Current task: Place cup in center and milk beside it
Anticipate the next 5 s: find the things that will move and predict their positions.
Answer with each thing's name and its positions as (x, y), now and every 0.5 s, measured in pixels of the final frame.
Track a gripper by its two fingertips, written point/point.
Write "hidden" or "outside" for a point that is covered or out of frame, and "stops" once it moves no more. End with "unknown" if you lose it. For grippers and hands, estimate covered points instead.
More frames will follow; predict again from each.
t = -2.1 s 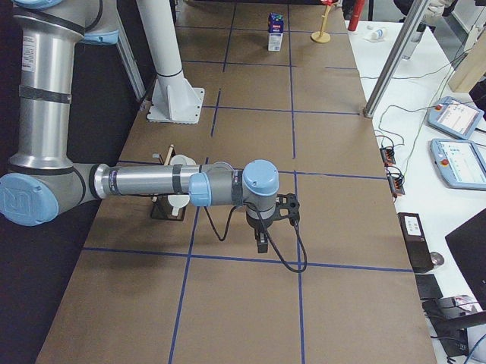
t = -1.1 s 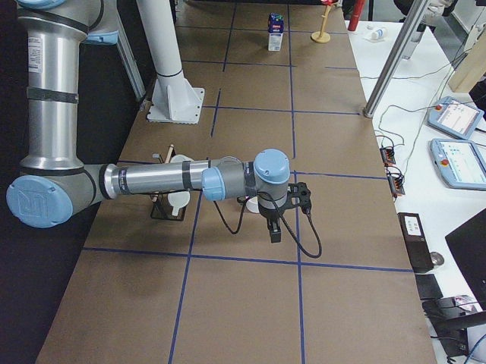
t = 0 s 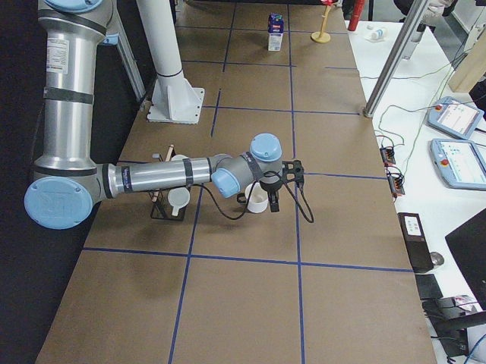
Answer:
white mug with black handle: (256, 198) (256, 198) (256, 198) (256, 198) (256, 198) (265, 179) (273, 149) (279, 114) (280, 111) stops
robot's right gripper: (270, 188)/(273, 210) (262, 191)/(265, 211) (258, 192)/(261, 212) (256, 198)/(259, 215) (258, 207)/(258, 210) (267, 187)/(267, 188) (282, 146)/(282, 147) (279, 121)/(279, 122) (279, 113)/(279, 114) (280, 114)/(280, 115) (284, 106)/(281, 115)

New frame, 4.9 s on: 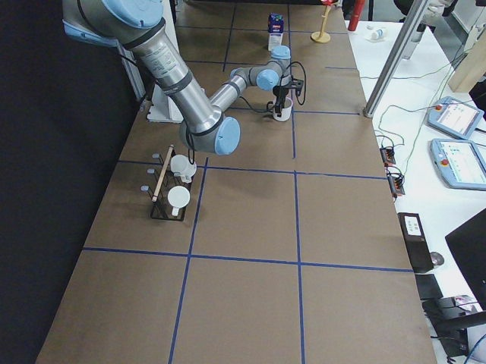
blue and white milk carton: (275, 32) (275, 32) (275, 32) (275, 32) (275, 32) (275, 32) (275, 32) (276, 31) (279, 29) (283, 27) (283, 47)
robot's left gripper: outside/(266, 2) outside/(267, 3) outside/(273, 3) outside/(275, 2) (276, 3)/(276, 8) (272, 13)/(273, 19) (272, 20)/(272, 27) (272, 28)/(272, 34) (275, 31)/(274, 35) (281, 26)/(281, 30) (282, 47)/(283, 52)
robot's right gripper: (282, 109)/(280, 116) (293, 93)/(291, 106) (301, 124)/(305, 141) (272, 187)/(280, 210) (257, 203)/(264, 228) stops

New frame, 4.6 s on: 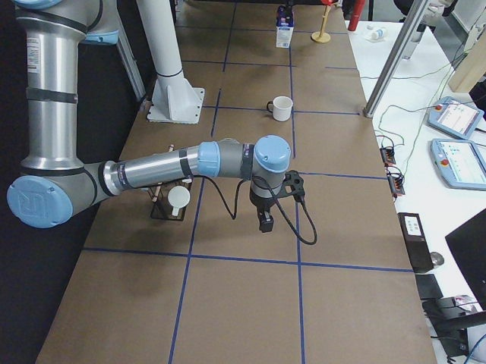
blue and white milk carton: (284, 27) (283, 55) (283, 76) (284, 80) (284, 84) stops
robot's left gripper: (283, 26)/(283, 30) (282, 56)/(282, 60) (282, 75)/(282, 80) (283, 80)/(283, 85) (283, 78)/(283, 88) (290, 64)/(290, 74) (295, 33)/(293, 41) (290, 6)/(286, 12) (273, 1)/(271, 6) (265, 1)/(263, 7) (265, 1)/(263, 7)
robot's right gripper: (256, 203)/(263, 228) (256, 203)/(263, 228) (256, 203)/(263, 228) (256, 203)/(263, 228) (256, 203)/(262, 228) (256, 203)/(263, 228) (255, 204)/(261, 230) (253, 222)/(258, 249) (255, 228)/(259, 255) stops

